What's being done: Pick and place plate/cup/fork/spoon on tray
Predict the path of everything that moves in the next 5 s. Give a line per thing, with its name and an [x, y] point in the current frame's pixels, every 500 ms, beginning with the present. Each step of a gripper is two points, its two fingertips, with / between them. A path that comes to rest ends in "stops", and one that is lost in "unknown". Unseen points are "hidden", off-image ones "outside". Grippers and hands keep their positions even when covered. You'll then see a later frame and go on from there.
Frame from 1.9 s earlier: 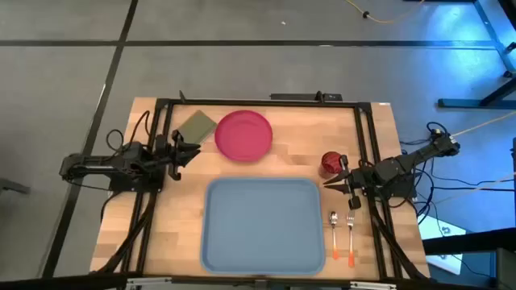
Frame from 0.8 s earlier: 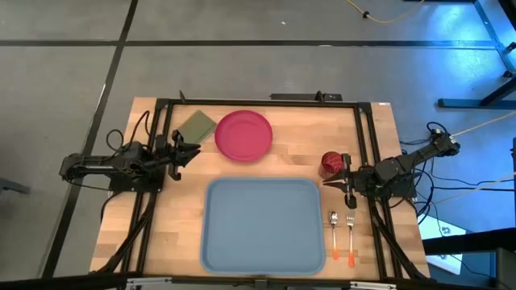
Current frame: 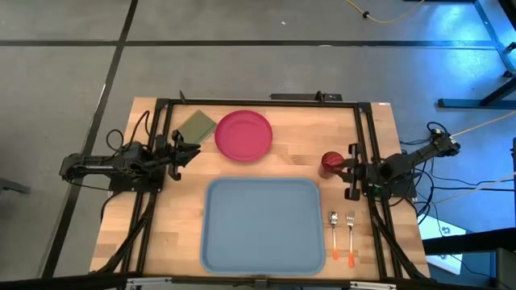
robot's left gripper: [200, 147]/[200, 151] [198, 140]/[198, 144] [192, 135]/[193, 139] stops
robot's right gripper: [330, 170]/[330, 167] [337, 164]/[337, 161] [344, 153]/[345, 150] [360, 95]/[363, 94] [367, 85]/[370, 84] [333, 100]/[333, 99] [341, 133]/[341, 133] [349, 139]/[350, 139] [331, 131]/[332, 131] [326, 139]/[328, 138] [324, 150]/[327, 147]

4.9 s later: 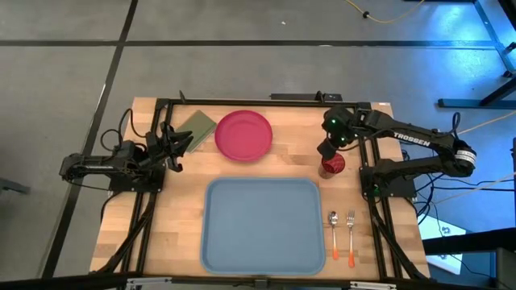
red translucent cup: [331, 164] [331, 164] [332, 164] [331, 161] [323, 148] [314, 171] [307, 193] [304, 197] stops
robot's right gripper: [323, 148]/[326, 145] [335, 156]/[338, 152] [339, 156]/[342, 152] [337, 158]/[340, 155] [327, 143]/[328, 142] [313, 168]/[313, 168] [312, 188]/[312, 187] [307, 190]/[307, 188] [306, 190]/[306, 188] [302, 189]/[302, 188] [303, 194]/[303, 192]

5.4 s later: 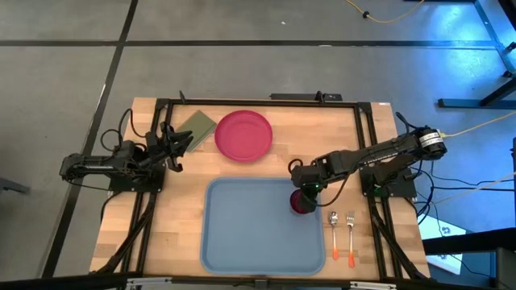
robot's left gripper: [192, 133]/[193, 137] [192, 133]/[193, 137] [192, 133]/[193, 137] [192, 133]/[193, 137] [212, 125]/[214, 129] [215, 113]/[219, 116] [216, 119]/[219, 121] [214, 124]/[217, 126] [216, 133]/[219, 135] [223, 129]/[223, 129] [223, 117]/[223, 117]
robot's right gripper: [302, 195]/[303, 191] [300, 193]/[302, 187] [289, 165]/[291, 157] [301, 126]/[305, 120] [328, 117]/[335, 113] [337, 128]/[342, 123] [340, 138]/[345, 134] stops

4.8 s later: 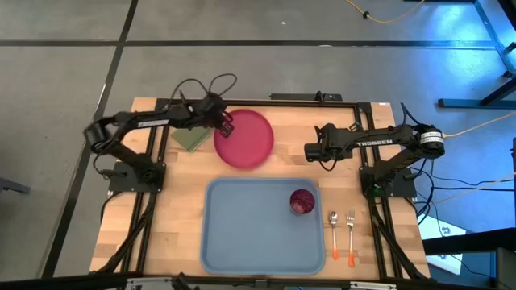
pink plate: [244, 139] [239, 151] [240, 185] [248, 207] [252, 221] [254, 227] stops
robot's left gripper: [224, 119]/[224, 119] [220, 127]/[220, 127] [226, 156]/[226, 156] [236, 177]/[236, 177] [240, 192]/[240, 192] [242, 199]/[242, 199] [241, 201]/[242, 201] [241, 200]/[242, 201] [242, 195]/[243, 197] [242, 194]/[243, 196] [244, 187]/[245, 189]
robot's right gripper: [339, 139]/[345, 135] [338, 139]/[343, 136] [337, 139]/[343, 136] [337, 140]/[343, 136] [336, 140]/[341, 136] [335, 140]/[341, 136] [335, 140]/[340, 136] [335, 140]/[340, 136] [334, 140]/[340, 136] [335, 142]/[340, 138] [349, 168]/[355, 164]

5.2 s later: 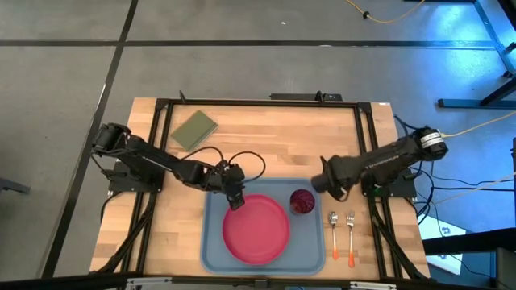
robot's right gripper: [351, 180]/[356, 176] [351, 220]/[358, 217] [354, 236]/[361, 234] [354, 237]/[361, 236] [345, 238]/[352, 237] [348, 234]/[355, 233] [348, 233]/[355, 232] [347, 233]/[354, 232] [344, 234]/[348, 233] [343, 235]/[347, 234] [341, 236]/[344, 235]

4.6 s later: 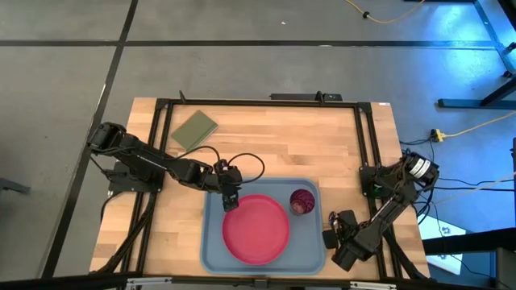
orange-handled spoon: [334, 235] [333, 236] [333, 236] [331, 237] [324, 239] [317, 241] [312, 242] stops
robot's right gripper: [343, 234]/[347, 234] [341, 236]/[345, 235] [342, 235]/[342, 235] [345, 233]/[345, 233] [322, 237]/[323, 237] [311, 237]/[311, 237] stops

